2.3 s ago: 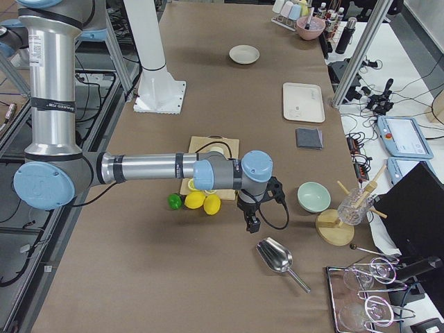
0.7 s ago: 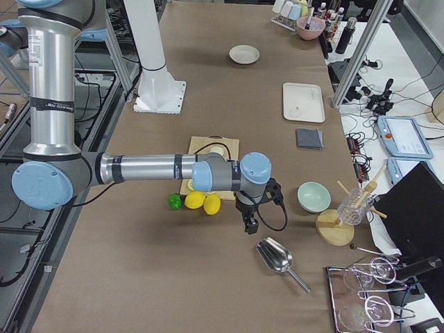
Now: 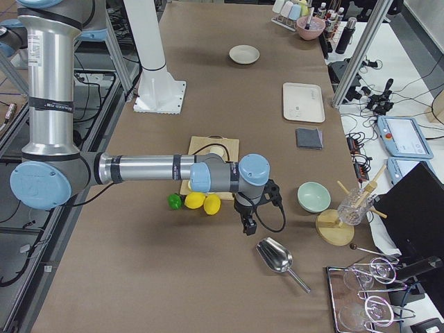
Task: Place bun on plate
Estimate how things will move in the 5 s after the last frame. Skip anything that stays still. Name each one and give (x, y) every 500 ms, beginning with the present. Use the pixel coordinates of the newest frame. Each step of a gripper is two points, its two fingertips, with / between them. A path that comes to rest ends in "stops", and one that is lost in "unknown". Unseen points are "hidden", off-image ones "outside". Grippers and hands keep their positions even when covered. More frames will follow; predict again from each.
robot's left gripper: outside outside outside outside (239, 10)/(237, 15) (240, 28)/(239, 33) (242, 41)/(241, 45) (243, 45)/(242, 49) (243, 49)/(243, 49) stops
robot's right gripper: (237, 209)/(246, 231) (237, 209)/(245, 231) (237, 208)/(246, 230) (235, 209)/(244, 231) (234, 207)/(243, 229) (234, 204)/(243, 226) (234, 204)/(242, 226) (235, 201)/(243, 223) (237, 184)/(243, 205) (236, 168)/(241, 188) (232, 151)/(237, 169)

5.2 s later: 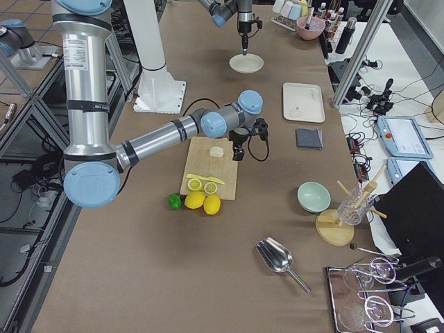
cream round plate: (246, 63) (243, 74) (239, 84) (236, 93) (236, 95) stops
small pale bun: (216, 151) (216, 151) (216, 151) (216, 151) (216, 151) (218, 145) (222, 128) (226, 116) (230, 104) (232, 98) (232, 98)
robot's left gripper: (244, 56)/(244, 56) (242, 70)/(242, 70) (236, 81)/(236, 81) (234, 84)/(234, 85) (233, 85)/(233, 86) (232, 83)/(233, 87) (236, 76)/(237, 81) (237, 59)/(238, 63) (237, 44)/(236, 49) (235, 41)/(234, 45) (235, 41)/(234, 46)
robot's right gripper: (231, 142)/(235, 160) (224, 133)/(228, 149) (220, 143)/(223, 157) (218, 145)/(220, 158) (216, 148)/(217, 157) (216, 148)/(217, 150) (224, 123)/(225, 124) (236, 101)/(236, 103) (234, 96)/(234, 97) (230, 95)/(231, 101) (231, 93)/(232, 100)

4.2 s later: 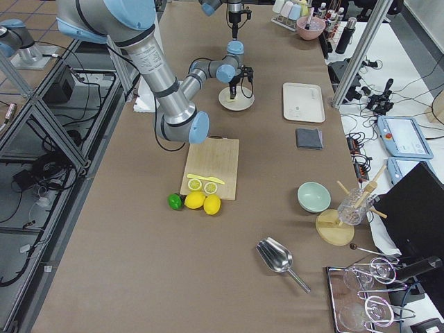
robot's left gripper: (235, 41)/(234, 46) (235, 41)/(234, 45) (235, 41)/(234, 45) (240, 30)/(238, 34) (241, 10)/(238, 16) (235, 6)/(232, 11) (234, 3)/(232, 8) stops
robot's right gripper: (231, 96)/(232, 99) (230, 95)/(231, 101) (234, 89)/(235, 100) (239, 93)/(241, 106) (246, 128)/(251, 143) (246, 180)/(255, 198) (241, 213)/(251, 235) (240, 217)/(250, 239) stops

